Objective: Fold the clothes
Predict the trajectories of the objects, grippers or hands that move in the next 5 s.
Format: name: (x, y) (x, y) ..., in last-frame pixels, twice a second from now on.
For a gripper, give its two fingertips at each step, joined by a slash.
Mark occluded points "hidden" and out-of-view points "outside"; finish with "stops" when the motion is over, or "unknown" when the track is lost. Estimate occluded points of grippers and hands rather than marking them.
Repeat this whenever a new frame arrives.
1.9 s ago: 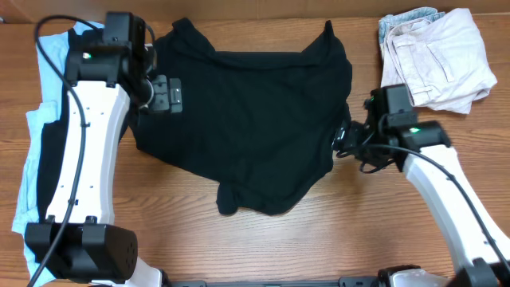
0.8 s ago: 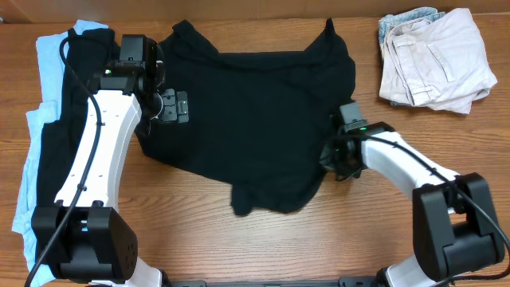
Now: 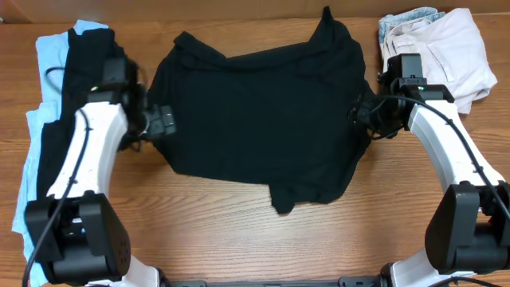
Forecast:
robot's left gripper: (131, 143)/(166, 129) (134, 143)/(151, 132) (145, 142)/(158, 133) (148, 140)/(155, 136) (148, 146)/(148, 146) (125, 149)/(125, 149) (119, 140)/(119, 140) (119, 138)/(119, 138) (119, 140)/(119, 140) (120, 142)/(120, 142) (124, 130)/(124, 130)
robot's right gripper: (348, 115)/(369, 125) (348, 117)/(370, 127) (348, 120)/(370, 130) (349, 121)/(371, 131) (349, 124)/(371, 134) (353, 140)/(376, 150) (305, 182)/(332, 189) (302, 198)/(327, 209) (332, 208)/(332, 208) (338, 171)/(338, 171) (334, 152)/(352, 160)

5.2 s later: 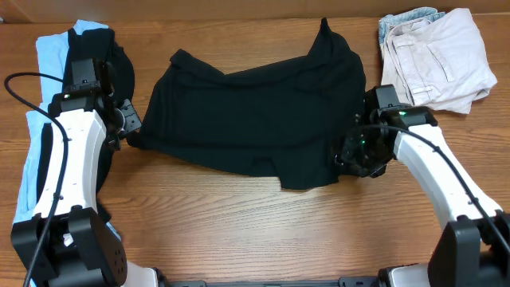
black T-shirt: (267, 116) (267, 116) (267, 116) (267, 114) (271, 106) (276, 108) (274, 115) (269, 121) stops
robot's left gripper: (124, 130)/(125, 130) (124, 130)/(124, 130) (124, 130)/(124, 130) (124, 130)/(124, 130) (108, 114)/(108, 113) (110, 129)/(110, 129) (122, 127)/(122, 127) (135, 118)/(135, 118) (143, 127)/(152, 124) (118, 103)/(156, 94) (132, 60)/(160, 59)
robot's right gripper: (332, 162)/(351, 169) (316, 182)/(335, 188) (323, 178)/(341, 185) (332, 184)/(332, 184) (383, 144)/(383, 144) (395, 159)/(395, 159) (375, 142)/(375, 142) (358, 128)/(358, 128) (356, 123)/(356, 123) (353, 118)/(370, 124) (360, 89)/(385, 95)

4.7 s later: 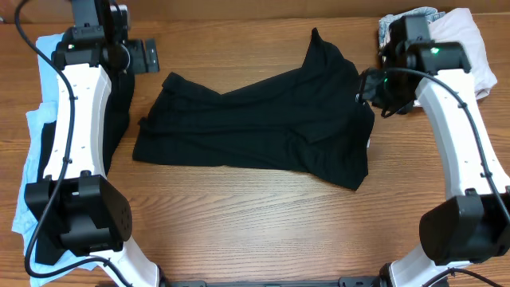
robot's left gripper: (113, 58)/(154, 54) (156, 83)/(169, 81) (169, 84)/(177, 82) (159, 85)/(176, 79) (164, 87)/(173, 84) (168, 84)/(169, 84) (152, 61)/(152, 61) (154, 66)/(154, 66) (151, 69)/(151, 69) stops
robot's right gripper: (358, 97)/(381, 103) (360, 89)/(385, 95) (359, 88)/(386, 94) (359, 87)/(386, 93) (359, 87)/(386, 93) (358, 83)/(386, 89) (345, 39)/(371, 44) (311, 46)/(333, 50) (313, 68)/(331, 73) (312, 71)/(327, 76) (316, 68)/(318, 68)

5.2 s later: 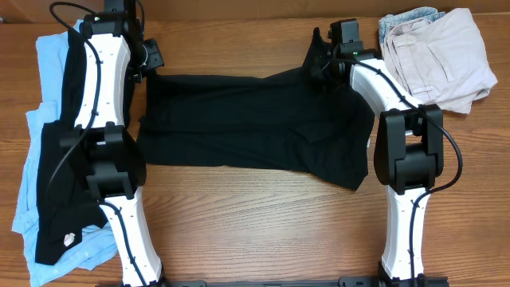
black T-shirt: (265, 117) (264, 124) (266, 136) (268, 139) (269, 140) (269, 140) (269, 140) (269, 140) (269, 140) (269, 140) (264, 141)
robot's left gripper: (151, 71)/(151, 71) (149, 78)/(150, 78) (142, 85)/(142, 85) (140, 109)/(141, 109) (117, 121)/(145, 117) (106, 92)/(140, 86) (83, 69)/(124, 64) (88, 82)/(130, 75) (126, 102)/(162, 100) (140, 121)/(173, 121) (150, 130)/(176, 130)
robot's right gripper: (317, 70)/(317, 70) (338, 66)/(338, 66) (345, 112)/(345, 112) (343, 129)/(343, 129) (337, 137)/(347, 139) (329, 83)/(356, 87) (334, 84)/(367, 88) (355, 97)/(401, 100) (352, 96)/(399, 100) stops

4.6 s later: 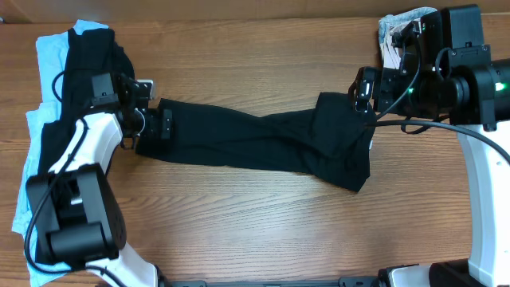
black T-shirt: (269, 140) (263, 141) (247, 137) (216, 128) (238, 133) (240, 133) (241, 132) (241, 132) (241, 132) (258, 130) (279, 128)
robot's left gripper: (142, 124)/(175, 125) (157, 132)/(171, 132) (127, 121)/(128, 121) (126, 95)/(127, 94) (189, 101)/(191, 102) (211, 114)/(244, 125) (180, 45)/(222, 55) (167, 54)/(209, 61) (168, 65)/(208, 72) stops
robot's right gripper: (350, 95)/(396, 99) (350, 92)/(396, 97) (354, 88)/(373, 90) (341, 85)/(341, 85) (339, 84)/(341, 84) (331, 82)/(349, 85) (305, 104)/(325, 108) (285, 139)/(309, 145) (283, 147)/(305, 153) (297, 149)/(297, 149) (361, 132)/(361, 132)

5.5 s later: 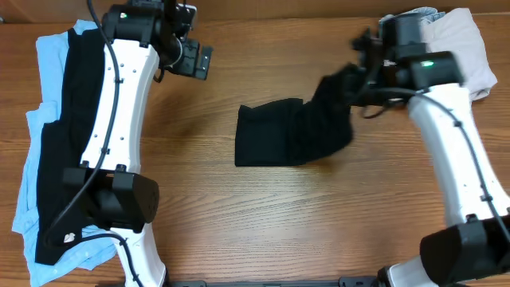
black T-shirt: (300, 125) (271, 134) (263, 136) (263, 136) (265, 136) (266, 135) (267, 134) (267, 131) (267, 128) (274, 116) (274, 116)
robot's left gripper: (160, 58)/(201, 64) (121, 53)/(163, 51) (119, 53)/(161, 51) (119, 53)/(161, 51) (119, 54)/(161, 52) (127, 71)/(166, 69) (138, 79)/(176, 74) (126, 67)/(168, 62) (126, 67)/(168, 63) (125, 65)/(168, 61) (124, 60)/(167, 56)
robot's right gripper: (322, 93)/(322, 93) (238, 137)/(238, 137) (213, 141)/(233, 133) (277, 109)/(277, 109) (281, 135)/(281, 134) (279, 126)/(284, 126) (274, 129)/(296, 127) (265, 156)/(291, 151) (289, 154)/(317, 153) (310, 124)/(339, 126) (260, 137)/(286, 118)

